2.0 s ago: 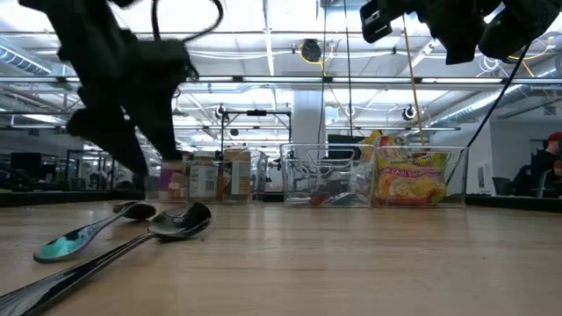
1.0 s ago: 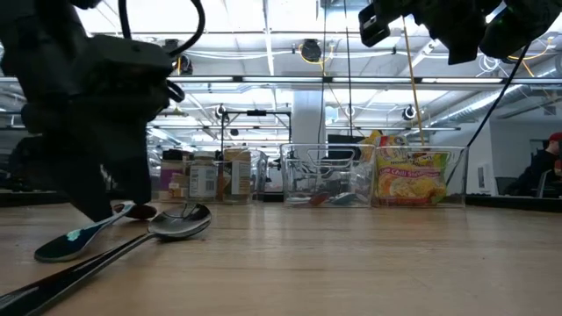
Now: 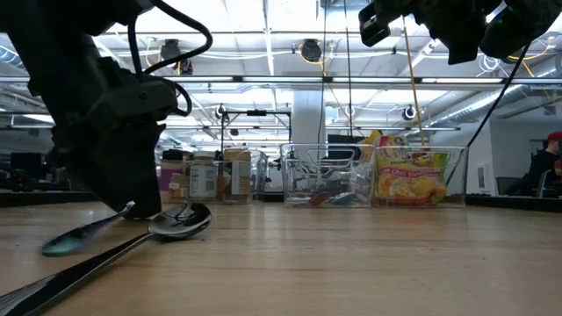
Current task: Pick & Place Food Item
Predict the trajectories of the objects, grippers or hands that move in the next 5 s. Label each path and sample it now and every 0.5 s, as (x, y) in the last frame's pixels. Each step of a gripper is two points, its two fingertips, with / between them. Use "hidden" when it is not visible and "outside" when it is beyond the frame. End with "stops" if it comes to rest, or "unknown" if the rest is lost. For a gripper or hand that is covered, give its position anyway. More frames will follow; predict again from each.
iridescent spoon: (100, 226) (81, 215) (133, 143) (185, 107) (236, 71) (251, 71) (258, 80) (264, 90) (282, 75) (300, 74) (322, 147)
robot's left gripper: (115, 225)/(138, 223) (134, 221)/(142, 220) (196, 126)/(197, 125) (264, 17)/(264, 17) (266, 32)/(266, 32) (272, 50)/(272, 50) (285, 51)/(285, 50) (280, 52)/(280, 51) (276, 43)/(279, 38) (252, 29)/(267, 5) (256, 52)/(272, 30)
robot's right gripper: outside outside outside outside (332, 20)/(325, 37) (292, 17)/(289, 35) (285, 39)/(286, 52) (286, 43)/(286, 48) (287, 41)/(287, 41) (312, 28)/(312, 28) (325, 114)/(325, 114)

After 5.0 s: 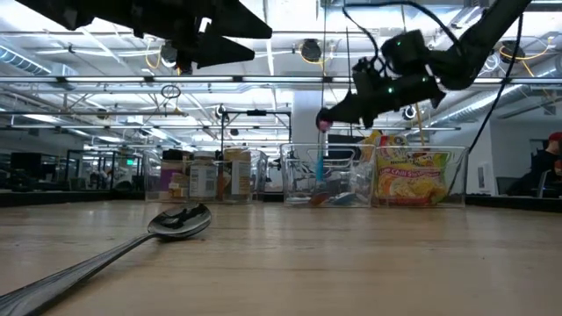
iridescent spoon: (322, 147) (323, 163) (323, 163) (323, 162) (330, 187) (333, 197) stops
silver spoon: (104, 258) (104, 258) (104, 258) (104, 258) (104, 258) (104, 258) (104, 258) (104, 258) (103, 259) (145, 214) (215, 138)
robot's left gripper: (256, 52)/(272, 30) (256, 53)/(272, 31) (256, 54)/(272, 33) (256, 55)/(272, 34) (256, 55)/(272, 34) (263, 55)/(274, 28) (209, 136)/(210, 91) (193, 235)/(199, 214) (181, 237)/(176, 223) (198, 180)/(197, 178) (273, 9)/(273, 9)
robot's right gripper: (325, 114)/(325, 114) (323, 131)/(323, 131) (322, 131)/(322, 131) (322, 130)/(322, 130) (321, 126)/(325, 131) (333, 36)/(329, 52) outside outside outside outside outside

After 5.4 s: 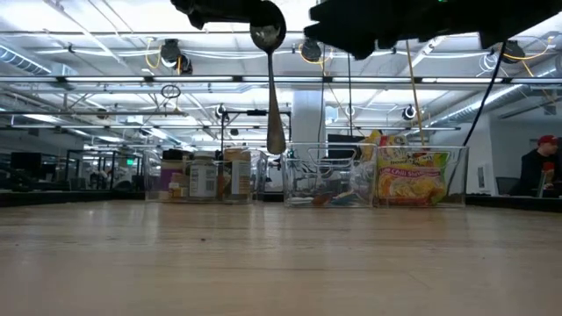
silver spoon: (270, 77) (270, 82) (270, 86) (274, 87) (293, 106) (316, 128) (338, 150) (346, 160) (349, 163) (348, 164) (345, 172)
robot's left gripper: (273, 17)/(273, 17) (271, 23)/(271, 23) (271, 28)/(272, 28) (274, 21)/(275, 19) outside (270, 5)/outside (270, 10)/outside (269, 13)/outside stops
robot's right gripper: (314, 13)/(309, 30) (280, 26)/(279, 41) (279, 31)/(279, 36) (279, 34)/(279, 34) (286, 17)/(286, 17) (324, 68)/(324, 68) (340, 115)/(340, 115) (348, 130)/(348, 130) stops

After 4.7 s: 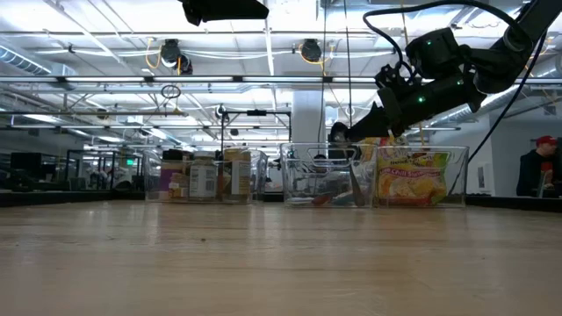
silver spoon: (348, 164) (343, 177) (339, 190) stops
robot's left gripper: (269, 13)/outside (269, 13)/outside (269, 13)/outside outside (170, 17)/(170, 0) (145, 53)/(146, 38) (133, 56)/(125, 37) (137, 73)/(129, 57) (144, 79)/(137, 64) (146, 90)/(137, 74) (146, 90)/(136, 79)
robot's right gripper: (349, 133)/(349, 133) (348, 132)/(352, 135) (352, 100)/(357, 107) (380, 80)/(383, 88) (388, 86)/(391, 94) (388, 86)/(391, 94) (389, 88)/(392, 97) (389, 88)/(392, 96) (388, 88)/(392, 96) (389, 83)/(389, 93) (400, 70)/(399, 79)

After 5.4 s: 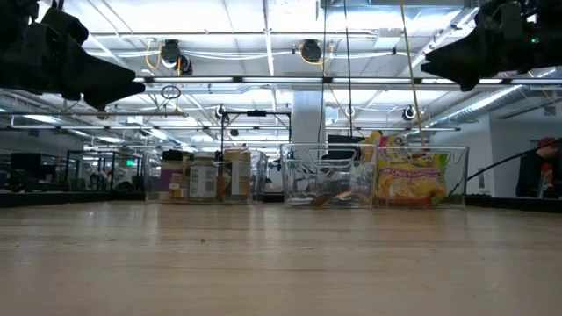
robot's right gripper: (425, 57)/(422, 67) (432, 62)/(424, 76) (440, 55)/(432, 68) (437, 76)/(428, 90) (437, 73)/(428, 84) (437, 81)/(429, 91) (438, 89)/(430, 97) (439, 94)/(430, 102) stops

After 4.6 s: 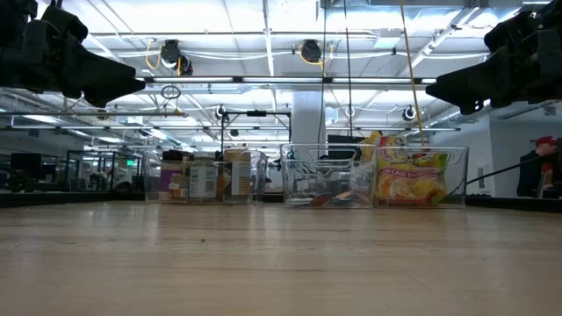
robot's left gripper: (147, 85)/(137, 73) (146, 92)/(137, 75) (145, 86)/(130, 72) (144, 87)/(127, 72) stops
robot's right gripper: (440, 98)/(431, 105) (440, 98)/(431, 105) (440, 98)/(431, 105) (440, 99)/(431, 105) (440, 96)/(431, 103) (442, 91)/(431, 98) (440, 76)/(430, 85) stops

